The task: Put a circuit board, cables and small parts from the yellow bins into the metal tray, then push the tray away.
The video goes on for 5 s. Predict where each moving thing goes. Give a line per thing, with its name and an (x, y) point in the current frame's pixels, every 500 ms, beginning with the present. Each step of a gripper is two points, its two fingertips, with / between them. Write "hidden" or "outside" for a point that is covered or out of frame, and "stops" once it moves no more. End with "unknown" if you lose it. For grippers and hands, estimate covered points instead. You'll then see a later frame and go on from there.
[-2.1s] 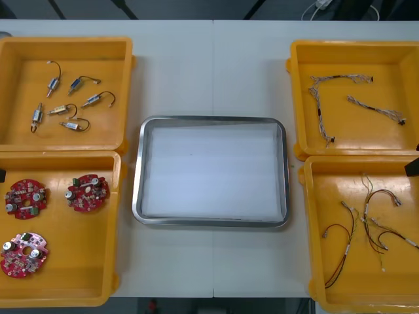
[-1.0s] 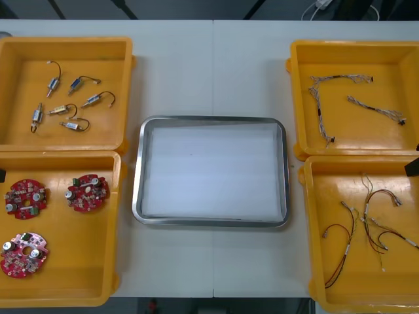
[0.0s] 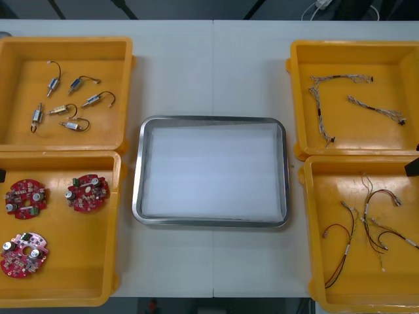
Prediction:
left gripper: (5, 175)/(0, 173) (5, 175)/(0, 173) (5, 175)/(0, 173) (6, 175)/(0, 172) (9, 173)/(0, 171) (12, 172)/(0, 171) (18, 172)/(1, 171) (26, 174)/(6, 174) (30, 173)/(8, 173) (37, 178)/(15, 178) (44, 187)/(24, 186)
right gripper: (406, 170)/(418, 177) (406, 170)/(418, 177) (406, 170)/(418, 177) (406, 170)/(418, 177) outside outside outside outside (413, 255)/(418, 271) (411, 258)/(418, 272) (409, 257)/(418, 271)

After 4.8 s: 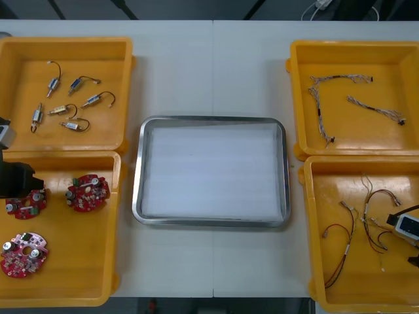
round red circuit board: (26, 199) (26, 199) (26, 199) (26, 199) (26, 199) (28, 198) (25, 196) (12, 186) (24, 193) (57, 180) (106, 182)
red, black and yellow cable: (404, 242) (402, 242) (400, 242) (406, 230) (405, 215) (393, 188) (371, 183) stops
left gripper: (43, 184)/(22, 184) (47, 190)/(27, 189) (51, 196)/(32, 194) (51, 197)/(32, 196) (50, 197)/(33, 196) (48, 195)/(37, 194) (43, 192)/(33, 192) (31, 183)/(21, 182) (45, 189)/(34, 188) (79, 176)/(68, 177) (126, 176)/(116, 178)
right gripper: (409, 260)/(418, 274) (410, 253)/(416, 265) (410, 246)/(414, 256) outside outside (405, 184)/(407, 188) (378, 179)/(382, 183) stops

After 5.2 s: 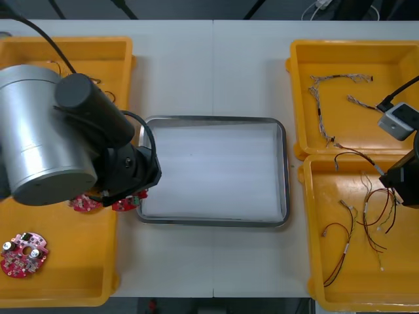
round red circuit board: (126, 185) (143, 186) (160, 188) (171, 191) (173, 194) stops
red, black and yellow cable: (372, 183) (372, 183) (372, 183) (372, 183) (372, 183) (369, 190) (340, 197) (282, 191) (248, 190) (243, 191) (238, 192)
left gripper: (146, 178)/(136, 181) (161, 179)/(152, 182) (175, 180)/(167, 183) (186, 183)/(177, 186) (189, 186)/(178, 190) (188, 171)/(168, 180) (149, 131)/(122, 144) (69, 90)/(42, 98) (24, 75)/(1, 78) (24, 81)/(2, 82) (25, 86)/(3, 86)
right gripper: (380, 178)/(383, 182) (380, 178)/(383, 182) (380, 178)/(383, 182) (380, 178)/(383, 182) (380, 178)/(383, 182) (376, 183)/(379, 187) (346, 187)/(348, 192) (290, 181)/(289, 186) (258, 180)/(257, 185) (256, 181)/(255, 187) (253, 182)/(252, 190)

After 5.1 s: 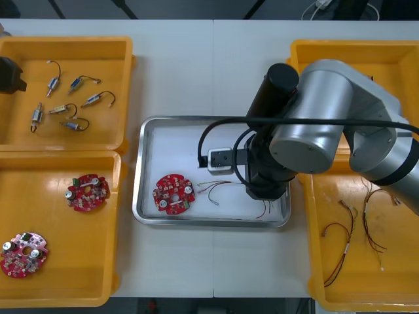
small solenoid with black lead: (37, 118) (37, 118) (37, 118) (37, 118) (37, 118) (37, 118) (28, 111) (23, 95) (51, 93) (100, 108) (144, 123)
left gripper: (25, 87)/(3, 87) (34, 99)/(14, 98) (41, 110)/(24, 107) (45, 115)/(30, 112) (48, 118)/(33, 115) (43, 118)/(33, 115) (33, 110)/(26, 108) (28, 94)/(20, 91) (57, 90)/(48, 88) (104, 103)/(95, 103) (149, 118)/(141, 119)
right gripper: (253, 183)/(251, 190) (291, 148)/(289, 162) (330, 119)/(327, 138) (370, 112)/(363, 131) (394, 106)/(385, 123) (403, 95)/(394, 110) (392, 100)/(384, 113) (379, 105)/(372, 117) (375, 106)/(368, 119) (373, 109)/(368, 118) (371, 112)/(368, 117)

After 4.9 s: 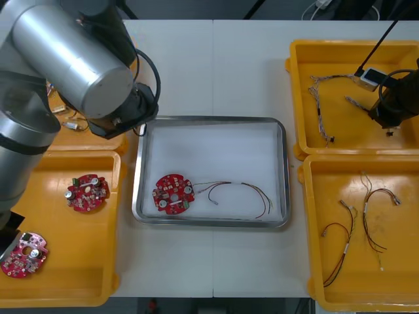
small solenoid with black lead: (139, 120) (166, 133) hidden hidden (172, 154) stops
grey twisted cable: (373, 114) (369, 120) (370, 109) (366, 101) (356, 99) (355, 102) (346, 107) (316, 113) (275, 134) (251, 144) (246, 148)
left gripper: (143, 115)/(136, 116) (170, 130)/(163, 130) (173, 143)/(166, 144) (176, 150)/(166, 152) (178, 147)/(163, 151) (151, 126)/(129, 134) (107, 93)/(81, 104) (66, 61)/(40, 69) (42, 50)/(16, 54) (36, 50)/(14, 53) (47, 62)/(31, 62)
right gripper: (371, 111)/(369, 116) (369, 116)/(366, 120) (371, 105)/(369, 109) (368, 97)/(366, 101) (360, 94)/(358, 98) (358, 98)/(356, 102) (349, 103)/(347, 107) (321, 108)/(319, 112) (278, 130)/(278, 134) (253, 141)/(254, 145) (248, 145)/(248, 150)

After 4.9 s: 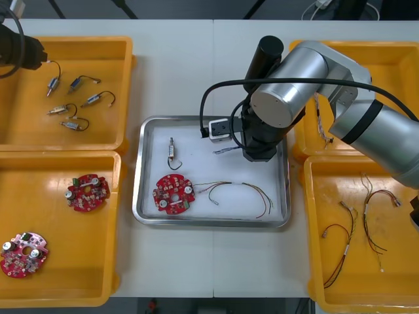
small solenoid with black lead: (54, 80) (54, 80) (54, 80) (54, 80) (54, 81) (54, 82) (53, 68) (64, 61) (91, 75) (139, 107) hidden
left gripper: (46, 58)/(29, 59) (54, 75)/(39, 73) (58, 82)/(44, 79) (63, 86)/(48, 82) (61, 87)/(49, 83) (60, 86)/(52, 84) (57, 73)/(49, 70) (68, 66)/(60, 63) (95, 79)/(86, 77) (143, 111)/(135, 110) (181, 140)/(174, 140)
right gripper: (248, 145)/(249, 148) (246, 145)/(246, 156) (249, 133)/(249, 149) (288, 118)/(285, 135) (343, 124)/(338, 142) (393, 134)/(386, 153) (404, 147)/(397, 166) (405, 154)/(398, 173) (408, 158)/(401, 177) stops

